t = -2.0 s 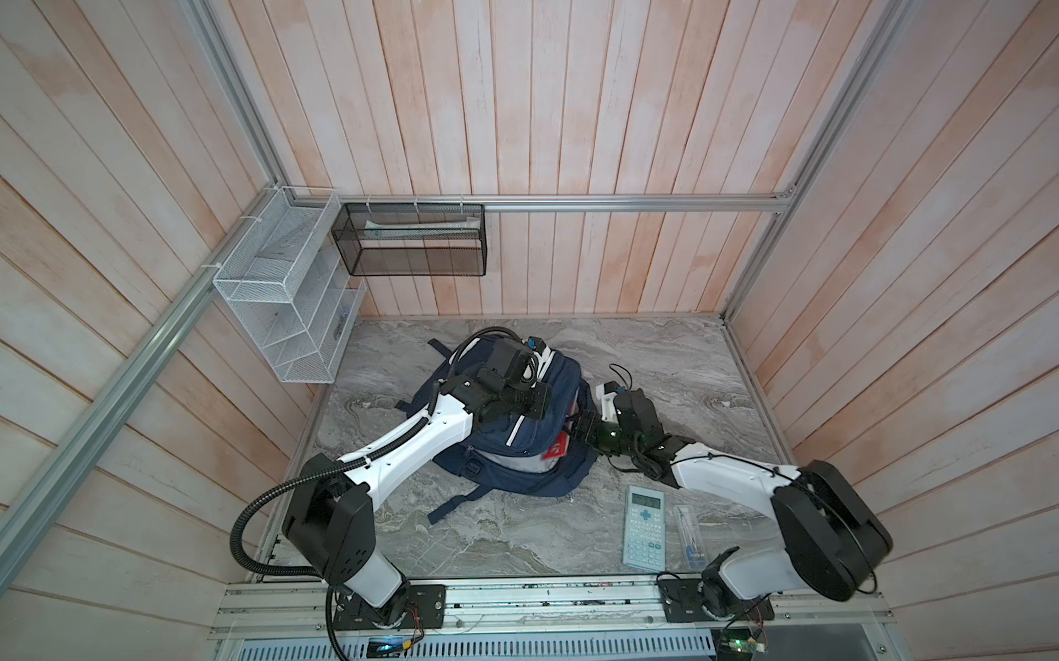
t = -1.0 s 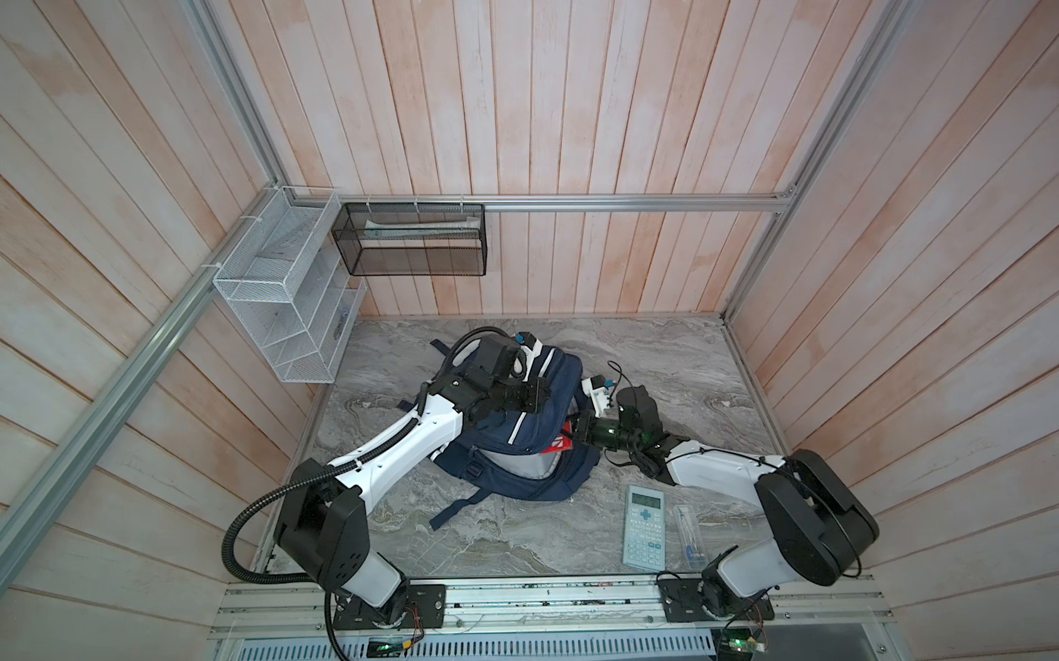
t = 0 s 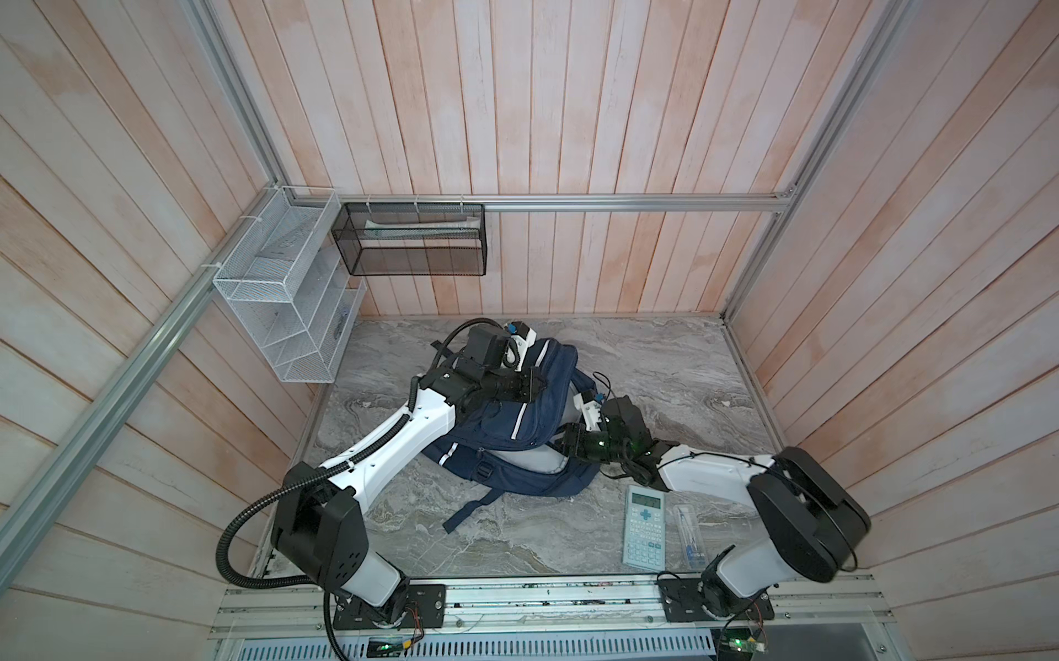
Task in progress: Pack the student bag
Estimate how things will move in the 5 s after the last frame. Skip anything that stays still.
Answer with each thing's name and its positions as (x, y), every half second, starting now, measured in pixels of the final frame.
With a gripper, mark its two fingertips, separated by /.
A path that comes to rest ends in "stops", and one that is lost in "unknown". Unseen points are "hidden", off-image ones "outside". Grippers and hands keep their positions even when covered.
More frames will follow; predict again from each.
clear plastic pen case: (688, 535) (688, 535) (688, 535) (688, 535) (682, 537) (682, 534) (682, 531) (682, 530) (681, 529) (679, 518) (686, 479)
robot's left gripper: (546, 384)/(547, 384) (545, 398)/(580, 404) (571, 409)/(608, 421) (569, 416)/(604, 428) (550, 415)/(583, 421) (550, 413)/(582, 418) (544, 412)/(577, 416) (539, 414)/(573, 417) (541, 414)/(575, 416) (532, 417)/(562, 414) (526, 416)/(560, 417)
robot's right gripper: (542, 438)/(554, 444) (610, 426)/(642, 441) (658, 463)/(694, 489) (672, 495)/(706, 524) (671, 509)/(697, 532) (676, 511)/(695, 528) (679, 468)/(698, 483) (675, 449)/(711, 474) (673, 499)/(700, 520) (674, 509)/(690, 522) (682, 457)/(697, 468)

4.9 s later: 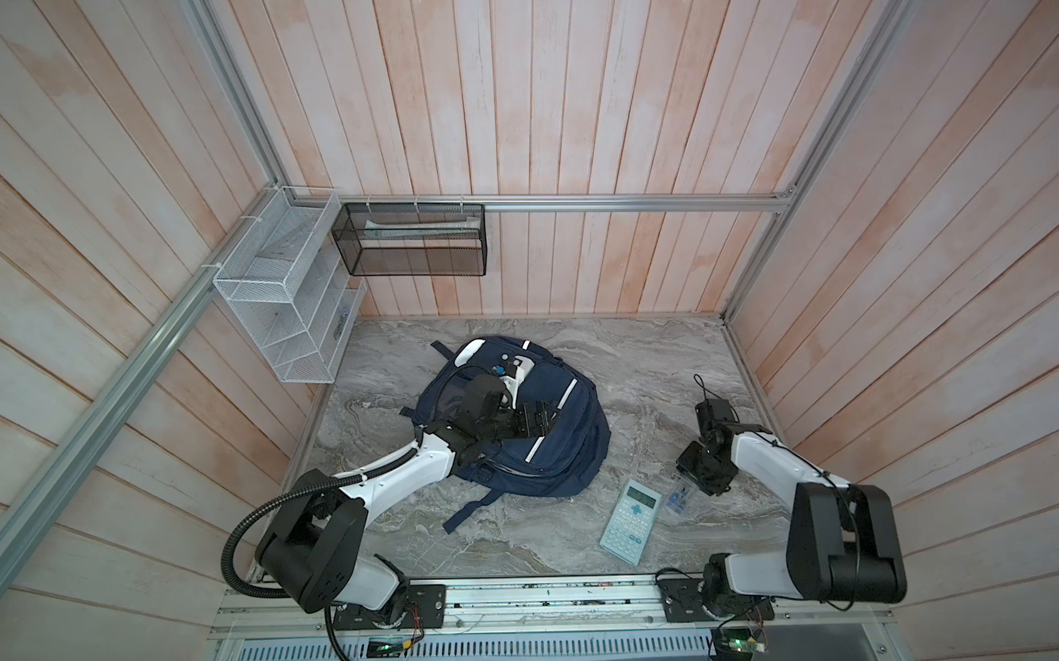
clear plastic pen case: (687, 487) (682, 445) (675, 448) (673, 449) (635, 423) hidden hidden hidden hidden hidden hidden
robot's left gripper: (530, 416)/(560, 414) (534, 409)/(571, 420) (549, 413)/(586, 434) (564, 426)/(565, 426) (542, 380)/(543, 380) (541, 378)/(542, 378) (547, 402)/(558, 403) (481, 409)/(505, 398) (459, 447)/(469, 434) (479, 436)/(480, 436) (490, 443)/(490, 443)
robot's right gripper: (684, 475)/(699, 487) (671, 432)/(689, 439) (661, 439)/(684, 447) (664, 446)/(681, 450) (589, 398)/(604, 402) (517, 388)/(541, 400) (581, 411)/(605, 424) (510, 472)/(535, 471) (473, 462)/(492, 460) (492, 462)/(508, 463) (502, 464)/(505, 464)

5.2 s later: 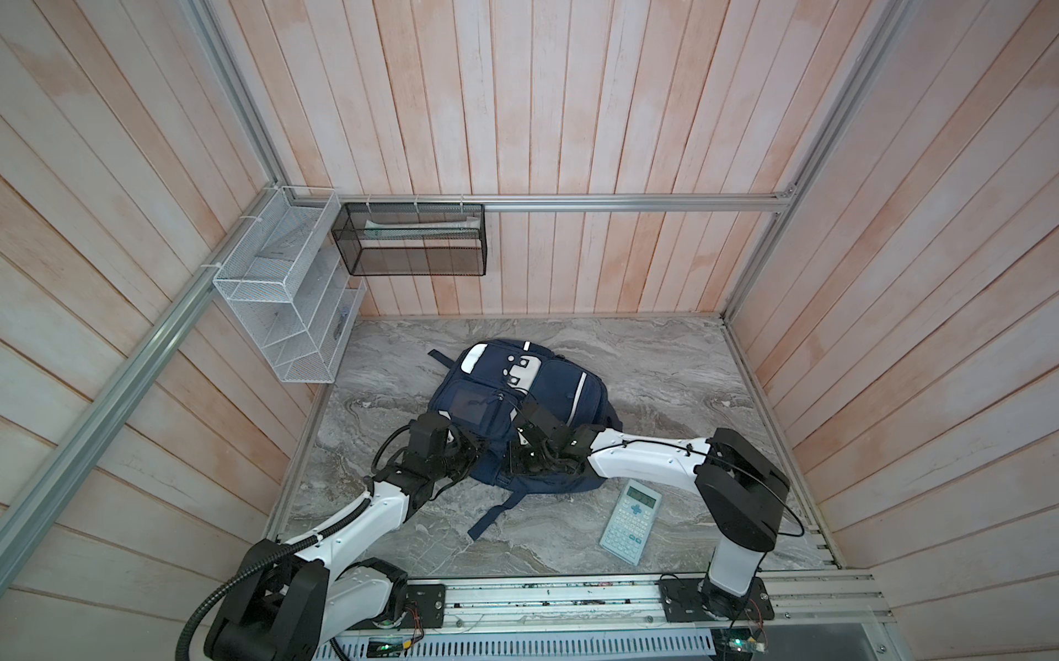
robot's left gripper: (488, 442)/(489, 442) (498, 439)/(498, 438) (502, 441)/(502, 440) (501, 440)/(502, 439) (502, 438)/(503, 438) (504, 439)/(504, 438) (505, 439)/(505, 438) (500, 429)/(500, 429) (494, 410)/(495, 408) (497, 446)/(509, 430) (510, 438)/(511, 437)
robot's right gripper: (503, 463)/(505, 463) (520, 460)/(522, 460) (516, 468)/(527, 467) (526, 471)/(537, 471) (516, 471)/(528, 472) (513, 461)/(518, 461) (518, 459)/(520, 459) (547, 472)/(548, 472) (579, 472)/(580, 472) (518, 461)/(519, 461) (536, 463)/(537, 463)

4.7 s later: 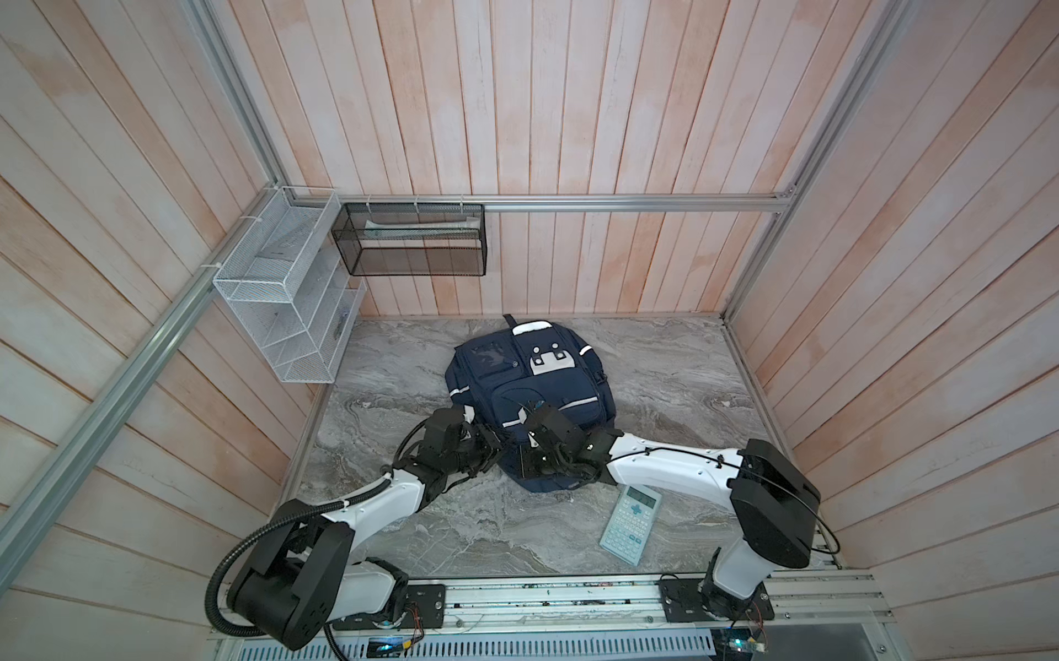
robot's left gripper: (506, 447)/(514, 436) (498, 435)/(499, 433) (470, 409)/(476, 402) (492, 456)/(504, 441) (501, 439)/(502, 438) (488, 438)/(489, 437) (476, 416)/(478, 413) (458, 407)/(472, 396) (471, 427)/(482, 418) (480, 430)/(490, 422) (502, 433)/(513, 430)
robot's right gripper: (513, 463)/(514, 463) (579, 453)/(580, 453) (560, 452)/(561, 452) (510, 461)/(511, 460) (526, 463)/(527, 463) (578, 443)/(579, 443) (596, 435)/(617, 433) (557, 411)/(571, 395) (534, 432)/(538, 413) (530, 435)/(533, 414) (516, 421)/(517, 420)

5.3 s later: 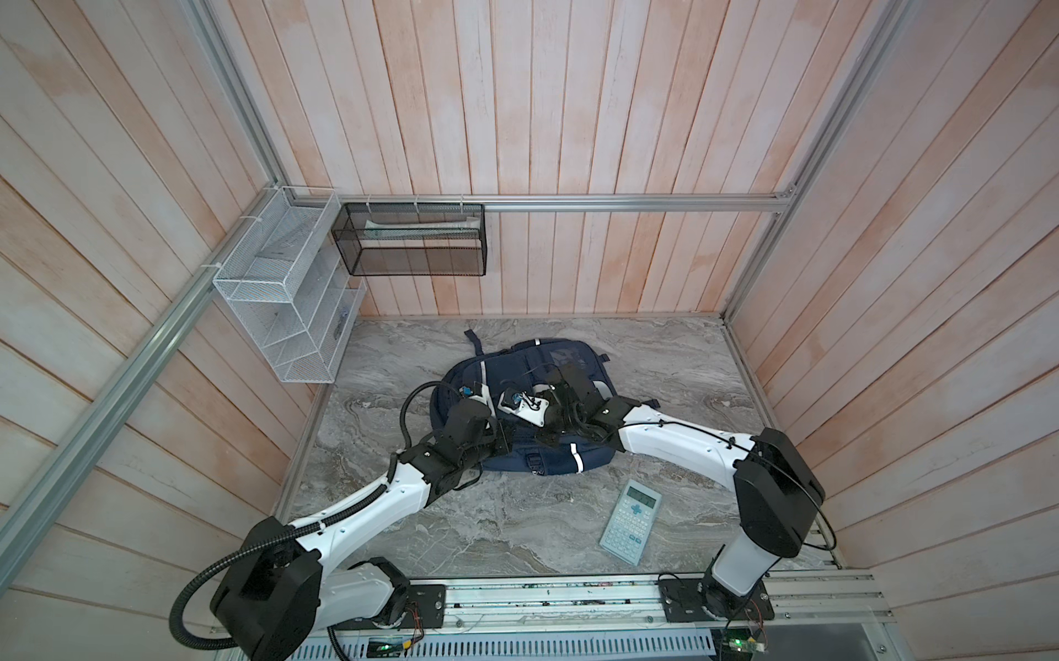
robot's left gripper: (501, 429)/(514, 426) (502, 425)/(504, 424) (496, 441)/(500, 438) (490, 442)/(503, 439) (488, 437)/(503, 435) (491, 438)/(492, 438) (480, 429)/(482, 429) (521, 448)/(522, 447) (523, 452)/(525, 452) (497, 435)/(498, 435) (482, 428)/(484, 428)
robot's right gripper: (515, 423)/(515, 422) (515, 423)/(515, 421) (514, 430)/(514, 428) (513, 431)/(514, 430) (510, 434)/(511, 433) (508, 437)/(509, 436) (530, 432)/(530, 431) (565, 424)/(579, 406) (528, 442)/(537, 421) (536, 438)/(536, 436) (576, 411)/(580, 404)

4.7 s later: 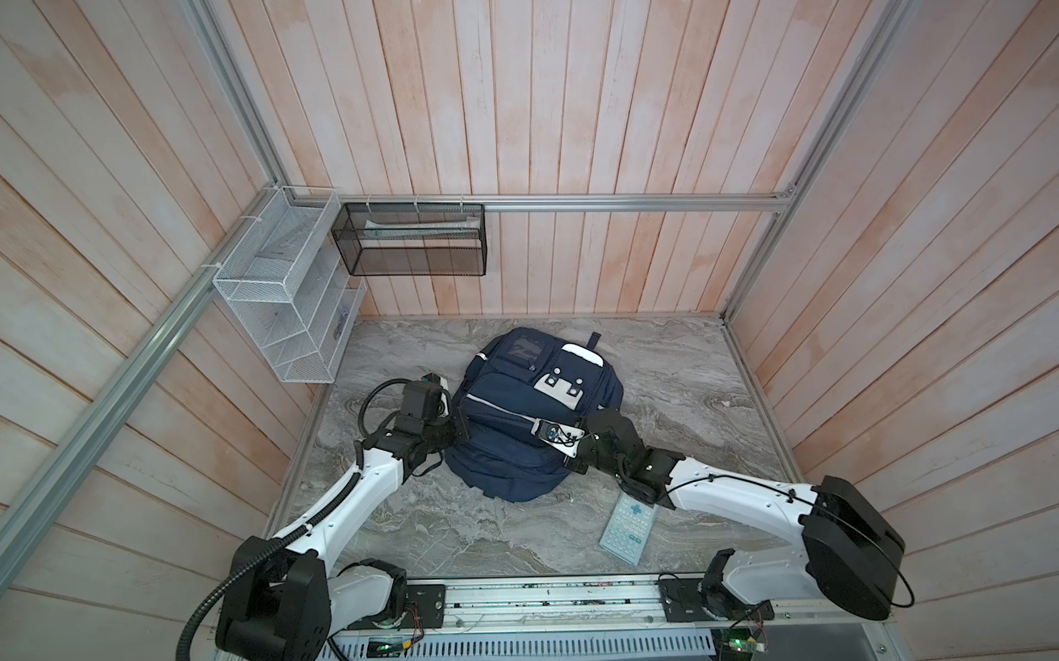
light blue calculator: (630, 521) (630, 521) (630, 521) (630, 521) (630, 521) (630, 521) (630, 521) (630, 521) (630, 521) (624, 506) (595, 462)
robot's left gripper: (467, 424)/(468, 423) (496, 444)/(497, 444) (510, 452)/(511, 452) (487, 435)/(488, 435) (486, 428)/(487, 428) (475, 420)/(502, 420) (523, 432)/(547, 453) (551, 426)/(552, 427) (552, 411)/(553, 411) (557, 416)/(558, 416) (566, 408)/(566, 408)
robot's right gripper: (549, 432)/(550, 430) (576, 421)/(591, 401) (521, 452)/(528, 429) (532, 445)/(533, 443) (541, 430)/(541, 428) (573, 435)/(606, 410) (621, 479)/(659, 494) (618, 505)/(657, 523) (613, 507)/(650, 517) (615, 491)/(649, 499) (565, 417)/(595, 425)

